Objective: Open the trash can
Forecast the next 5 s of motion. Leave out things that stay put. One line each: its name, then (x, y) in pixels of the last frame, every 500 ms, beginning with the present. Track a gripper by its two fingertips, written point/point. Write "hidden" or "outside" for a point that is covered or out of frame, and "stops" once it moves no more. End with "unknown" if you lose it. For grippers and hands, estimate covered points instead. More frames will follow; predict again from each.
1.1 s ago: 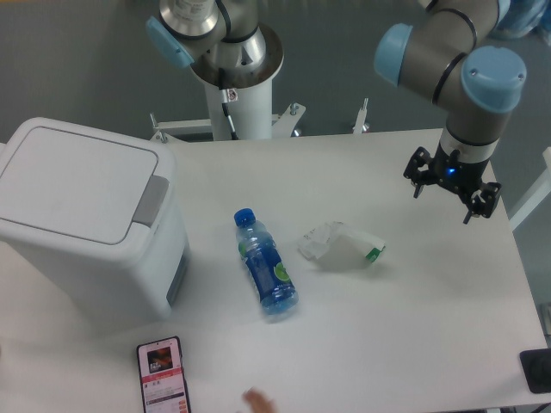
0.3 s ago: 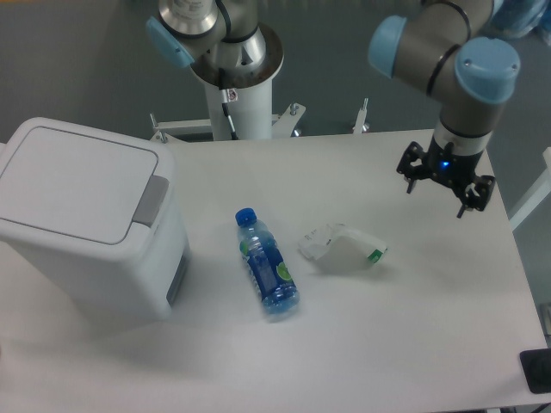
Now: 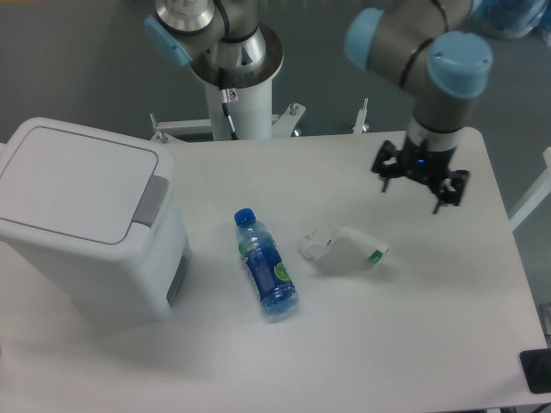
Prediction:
white trash can lid: (76, 183) (76, 183) (76, 183) (76, 183) (76, 183) (76, 183) (76, 183) (47, 165) (11, 145) stops
crumpled white plastic bag: (343, 246) (343, 247) (344, 255) (349, 279) (351, 287) stops
gripper: (447, 203)/(398, 186) (377, 201)/(331, 178) (344, 187)/(290, 164) (283, 200)/(224, 178) (239, 217)/(176, 193) (222, 228)/(160, 206) (218, 219)/(158, 198) (218, 223)/(159, 202) (223, 224)/(164, 204) (243, 218)/(181, 199) (355, 221)/(294, 209)

